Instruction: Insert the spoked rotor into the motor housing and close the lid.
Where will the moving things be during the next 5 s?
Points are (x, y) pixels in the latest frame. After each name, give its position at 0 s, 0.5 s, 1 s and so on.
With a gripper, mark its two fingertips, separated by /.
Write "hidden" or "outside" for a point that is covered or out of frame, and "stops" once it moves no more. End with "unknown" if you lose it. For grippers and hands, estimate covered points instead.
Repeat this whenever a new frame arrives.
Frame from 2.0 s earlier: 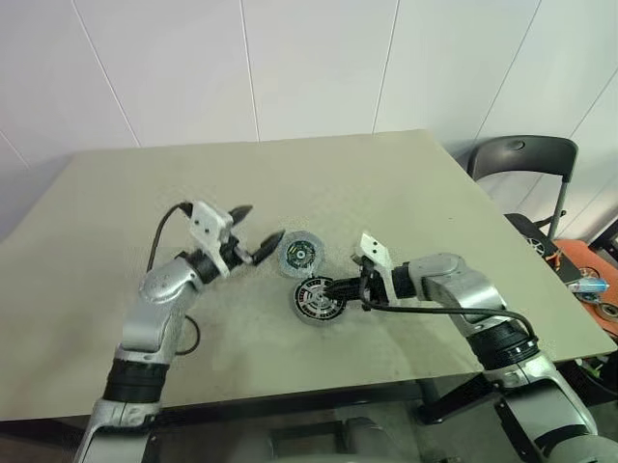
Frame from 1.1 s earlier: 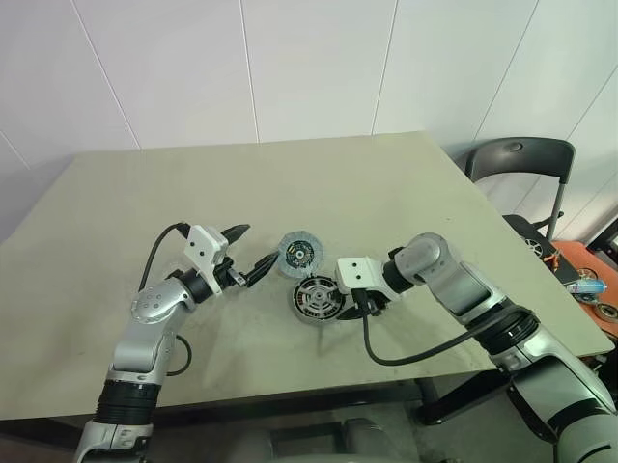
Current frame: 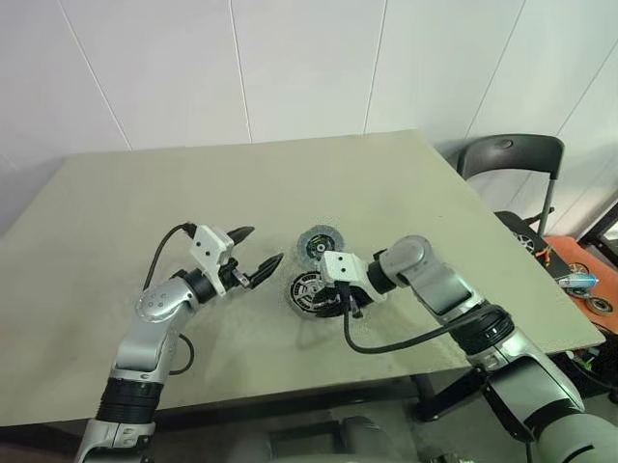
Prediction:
grey round motor lid: (321, 248) (326, 248) (331, 251) (357, 267) (373, 278) (379, 280) (379, 279) (371, 276) (345, 265) (326, 278) (321, 282)
round metal motor housing: (313, 295) (318, 295) (321, 293) (321, 287) stops
spoked rotor: (313, 291) (319, 292) (322, 288) (321, 282) (322, 280) (324, 280) (324, 280) (322, 280) (321, 280) hidden hidden
left gripper: (255, 228)/(283, 254) (256, 232)/(284, 259) (256, 234)/(284, 260) (257, 235)/(285, 261) (257, 237)/(285, 263) (264, 242)/(290, 269) (270, 248)/(295, 276) stops
right gripper: (313, 298)/(315, 314) (324, 283)/(331, 322) (329, 278)/(338, 317) (326, 290)/(330, 308) (322, 293)/(324, 309) (331, 257)/(332, 271) (391, 239)/(391, 244) (387, 272)/(387, 278) (353, 258)/(351, 262) (317, 264)/(315, 269) (315, 262)/(303, 280)

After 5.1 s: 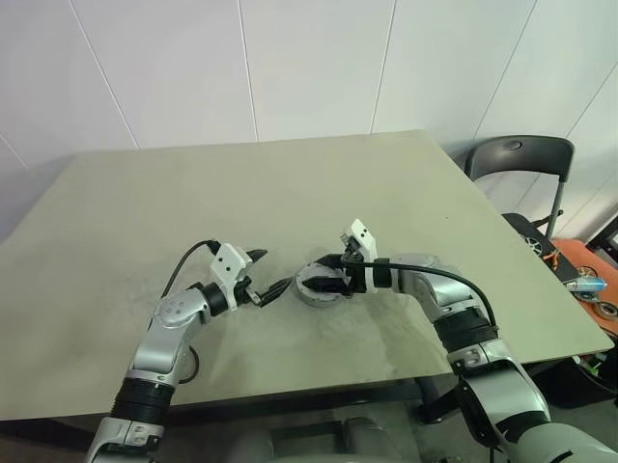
right gripper: (316, 261)/(302, 283) (311, 262)/(298, 284) (307, 263)/(295, 286) (307, 263)/(295, 285) (306, 264)/(294, 286) (307, 257)/(294, 278) stops

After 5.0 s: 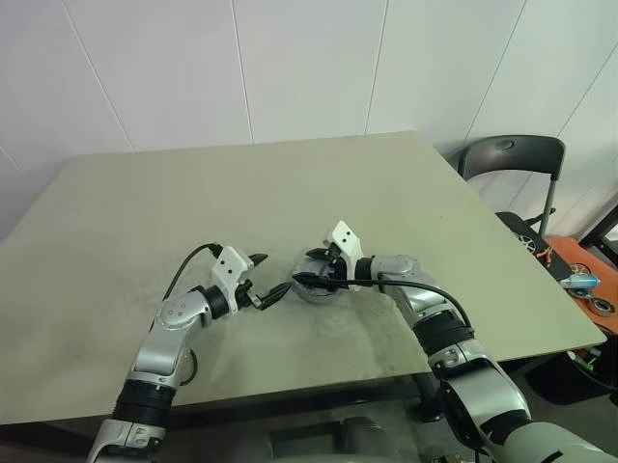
left gripper: (267, 255)/(293, 283) (271, 257)/(295, 284) (271, 257)/(295, 284) (270, 258)/(295, 284) (289, 261)/(304, 278) (304, 261)/(312, 270) (310, 265)/(314, 270) (311, 268)/(314, 272) (309, 269)/(312, 273) (309, 268)/(312, 271) (302, 267)/(305, 271)
right gripper: (305, 254)/(292, 277) (306, 252)/(293, 275) (307, 256)/(295, 280) (308, 260)/(297, 285) (308, 260)/(297, 285) (308, 260)/(297, 285) (308, 261)/(297, 286) (310, 256)/(299, 280) (319, 244)/(305, 264) (351, 254)/(334, 269) (328, 279)/(322, 283)

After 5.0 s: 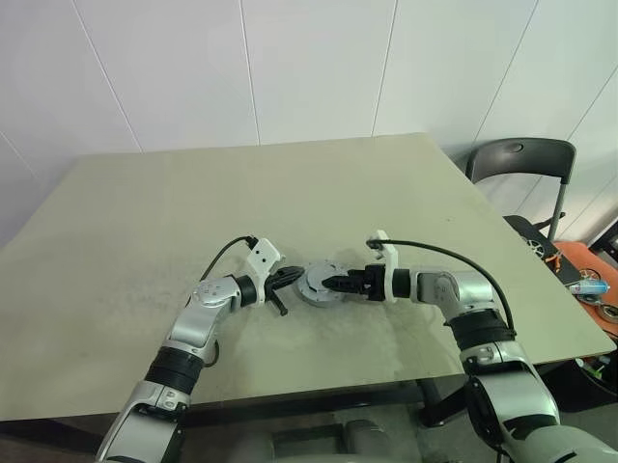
left gripper: (302, 267)/(305, 271) (300, 268)/(303, 271) (295, 263)/(297, 266) (294, 259)/(295, 262) (292, 258)/(294, 261) (288, 255)/(290, 258) (284, 251)/(286, 254) (282, 251)/(284, 254) (281, 253)/(283, 256) stops
right gripper: (328, 279)/(322, 283) (327, 275)/(323, 279) (329, 270)/(325, 273) (335, 252)/(327, 263) (337, 234)/(322, 259) (331, 246)/(317, 271) (324, 258)/(311, 283) (321, 261)/(308, 286) (320, 258)/(306, 282) stops

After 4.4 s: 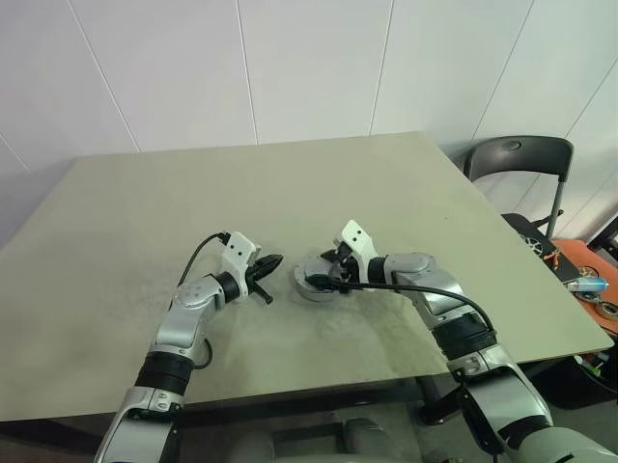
grey round motor lid: (319, 277) (320, 277) (321, 277) (323, 278) (324, 279) (326, 278) (326, 275) (328, 275) (328, 283) (325, 292) (327, 293)
round metal motor housing: (319, 281) (320, 281) (321, 282) (323, 282) (324, 283) (326, 284) (326, 284) (328, 286) (328, 293) (325, 299) (327, 300)
right gripper: (320, 256)/(305, 279) (321, 256)/(306, 280) (321, 257)/(308, 281) (323, 257)/(310, 283) (324, 258)/(312, 285) (326, 259)/(314, 285) (327, 256)/(313, 280) (329, 256)/(315, 281) (327, 262)/(316, 288) (324, 272)/(315, 299) (324, 271)/(316, 301)

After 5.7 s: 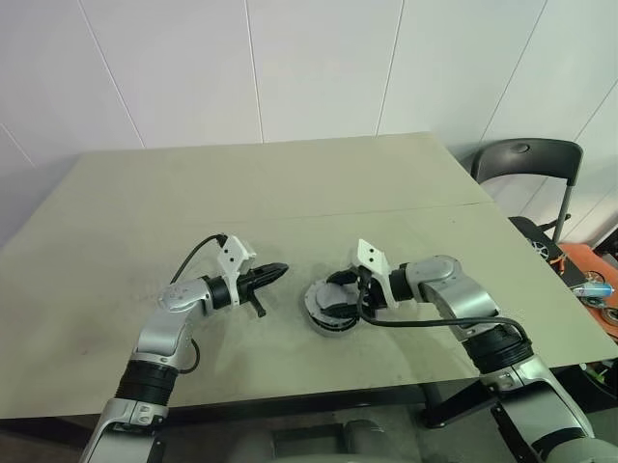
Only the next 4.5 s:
grey round motor lid: (330, 301) (327, 300) (331, 303) (332, 305) (334, 307) (336, 307) (338, 307) stops
round metal motor housing: (330, 311) (327, 312) (330, 312) (332, 312) (333, 312) (335, 312) (337, 312) stops
right gripper: (326, 280)/(321, 311) (323, 278)/(320, 309) (326, 281)/(323, 314) (327, 283)/(325, 317) (327, 285)/(326, 319) (329, 285)/(328, 319) (331, 285)/(330, 319) stops

